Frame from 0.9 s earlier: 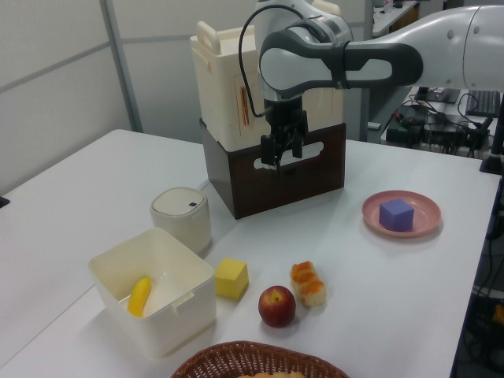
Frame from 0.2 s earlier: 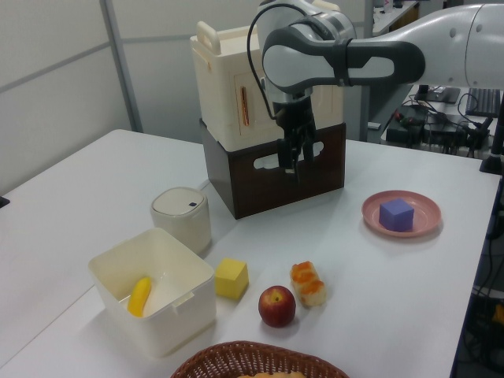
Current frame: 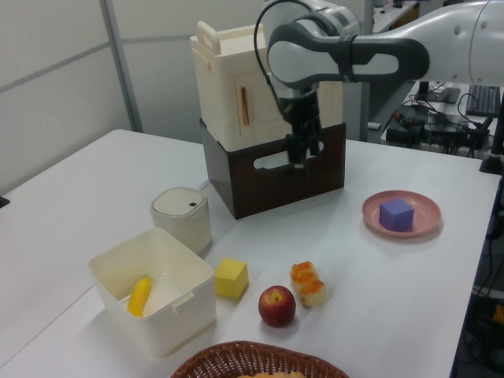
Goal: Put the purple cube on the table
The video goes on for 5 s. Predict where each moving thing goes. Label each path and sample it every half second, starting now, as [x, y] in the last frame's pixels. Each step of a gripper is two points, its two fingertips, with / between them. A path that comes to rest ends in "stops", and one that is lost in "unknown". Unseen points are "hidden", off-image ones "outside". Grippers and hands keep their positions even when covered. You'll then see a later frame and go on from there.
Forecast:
gripper: [316, 155]/[304, 175] [353, 142]/[352, 160] [391, 152]/[397, 165] [395, 175]/[401, 188] [402, 193]/[409, 206] [400, 199]/[408, 212] [404, 202]/[408, 209] [396, 187]/[398, 191] [388, 179]/[394, 189] [390, 191]/[399, 204] [391, 197]/[400, 210]

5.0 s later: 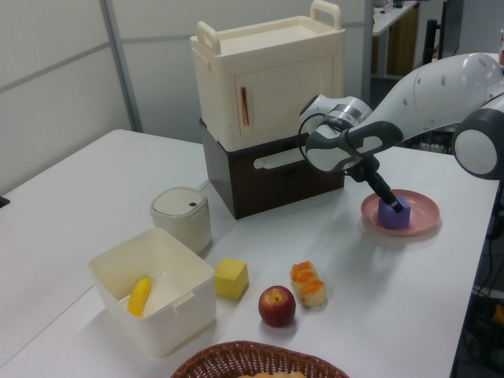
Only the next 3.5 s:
purple cube: [394, 213] [395, 213] [396, 213] [395, 213] [395, 213] [392, 212] [366, 202] [321, 225]
gripper: [391, 197]/[400, 210] [395, 200]/[403, 210] [395, 197]/[400, 204] [390, 189]/[399, 202] [392, 197]/[402, 211] [389, 204]/[395, 213] [371, 184]/[376, 194] [324, 211]/[321, 223]

